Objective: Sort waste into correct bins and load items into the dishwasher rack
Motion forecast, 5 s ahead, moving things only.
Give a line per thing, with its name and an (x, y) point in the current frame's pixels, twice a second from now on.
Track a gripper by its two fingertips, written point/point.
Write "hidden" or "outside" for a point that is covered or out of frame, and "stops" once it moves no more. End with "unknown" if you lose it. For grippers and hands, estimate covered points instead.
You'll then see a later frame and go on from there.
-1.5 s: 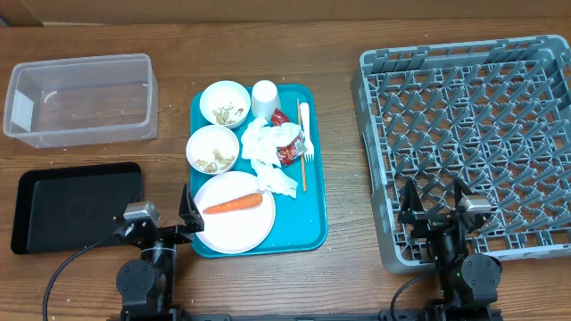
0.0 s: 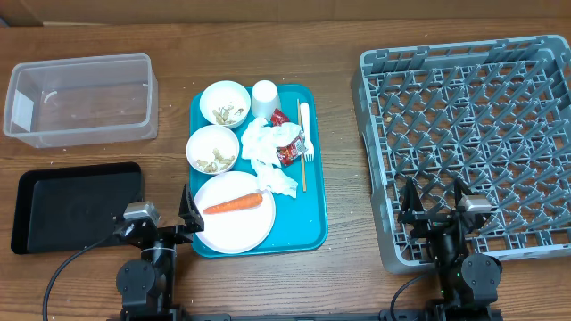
robot's left gripper: (141, 194)/(186, 186) (144, 193)/(187, 186) (175, 187)/(206, 186) (188, 153)/(219, 141) (205, 198)/(223, 157) (228, 225)/(246, 184) (220, 221)/(228, 180) (228, 232)/(235, 193) (228, 226)/(234, 192) (236, 216)/(238, 205) (234, 220)/(236, 212)

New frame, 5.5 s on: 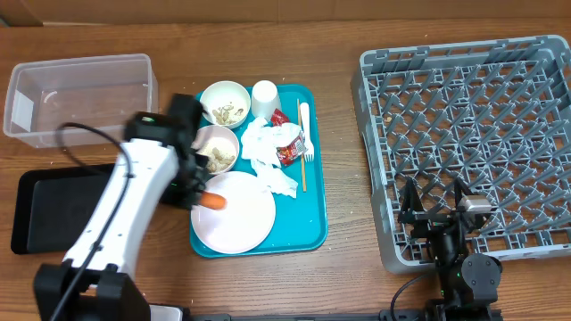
orange carrot: (198, 197) (73, 215) (80, 230) (80, 242) stops
pink bowl: (212, 149) (212, 149) (212, 149) (212, 149) (212, 149) (212, 149) (208, 148) (178, 137) (108, 160) (95, 175) (90, 177)
robot's left gripper: (193, 203)/(195, 194) (72, 224)/(70, 215) (79, 240)/(77, 219) (84, 204)/(97, 165) (213, 141)/(253, 129) (228, 150)/(242, 147) (233, 148)/(234, 148) (203, 127)/(203, 127) (118, 138)/(118, 137) (85, 163)/(84, 163) (74, 169)/(74, 169)

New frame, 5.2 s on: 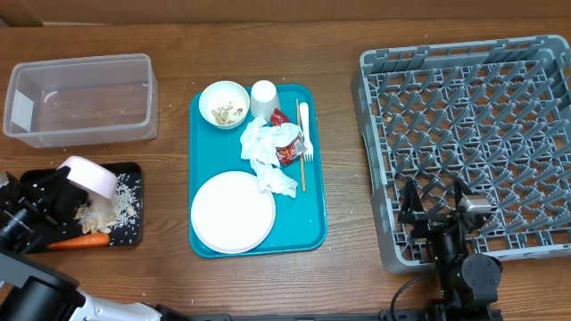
pink bowl: (88, 177) (91, 175) (115, 158) (158, 136) (189, 139) (210, 150) stops
white bowl: (225, 104) (225, 104) (225, 104) (225, 104) (225, 104) (225, 104) (225, 104) (225, 104) (224, 105) (223, 106) (217, 88)
robot's left gripper: (70, 168)/(69, 168) (69, 166)/(69, 166) (93, 156)/(93, 156) (155, 120)/(155, 120) (232, 131)/(232, 131) (228, 147)/(236, 145) (221, 105)/(248, 104) (226, 117)/(254, 123) (231, 117)/(245, 121) (236, 117)/(240, 118) (237, 94)/(237, 94)

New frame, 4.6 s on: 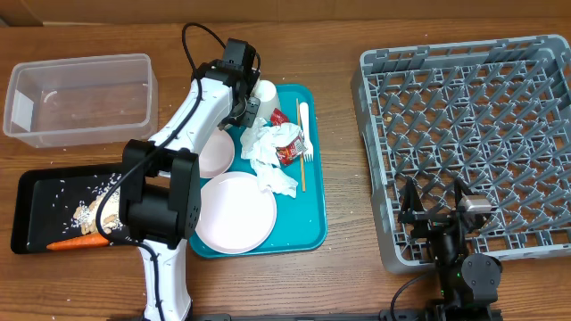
white bowl: (223, 106) (215, 83) (124, 98) (109, 137) (99, 170) (108, 181) (97, 183) (87, 180) (88, 171) (141, 107) (191, 74)
robot's left gripper: (237, 116)/(238, 117) (236, 85)/(237, 85) (152, 79)/(152, 79) (86, 109)/(86, 109) (94, 147)/(94, 147) (92, 162)/(92, 162) (66, 162)/(66, 161) (66, 169)/(65, 169) (59, 161)/(59, 161) (126, 105)/(126, 105) (208, 51)/(208, 51)

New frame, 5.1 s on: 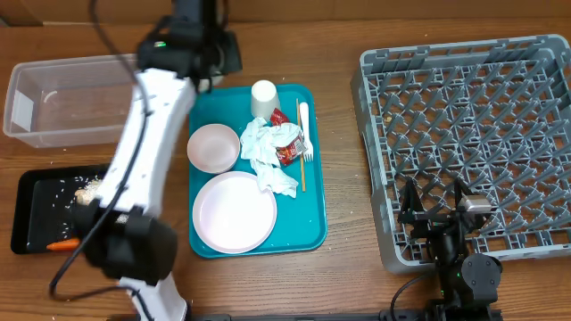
pink bowl: (213, 148) (213, 148) (213, 150) (212, 150) (212, 150) (211, 151) (210, 152) (204, 143) (206, 136) (210, 142) (211, 149)
white bowl: (200, 70) (207, 95) (211, 103) hidden (211, 104) (211, 104) (211, 104) hidden hidden hidden (211, 104)
robot's left gripper: (221, 56)/(221, 56) (230, 90)/(231, 90) (223, 106)/(233, 105) (207, 147)/(250, 141) (228, 152)/(250, 150) (231, 157)/(242, 156) (235, 153)/(235, 153) (230, 138)/(230, 138) (232, 131)/(232, 131) (235, 139)/(236, 139) (230, 148)/(240, 147)

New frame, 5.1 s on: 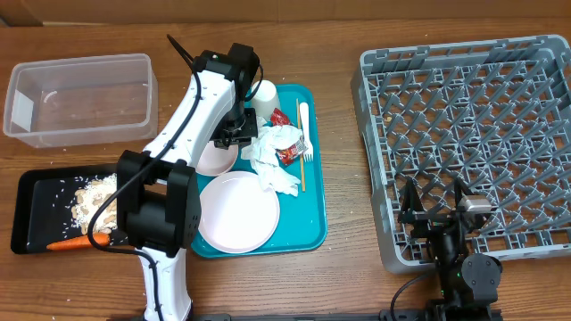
white cup: (265, 99) (265, 99) (265, 99) (265, 99) (265, 99) (265, 99) (265, 99) (265, 99) (265, 99) (265, 99) (268, 74)
robot's left gripper: (229, 148)/(240, 147) (225, 130)/(249, 127) (230, 104)/(271, 94) (120, 91)/(158, 64) (100, 98)/(137, 69) stops
robot's right gripper: (408, 181)/(454, 179) (408, 181)/(454, 179) (408, 181)/(454, 179) (408, 181)/(454, 179) (406, 182)/(447, 168) (425, 188)/(453, 161) (313, 40)/(350, 27) (253, 72)/(288, 56) (243, 99)/(275, 83) (251, 100)/(280, 87) (259, 68)/(283, 60)

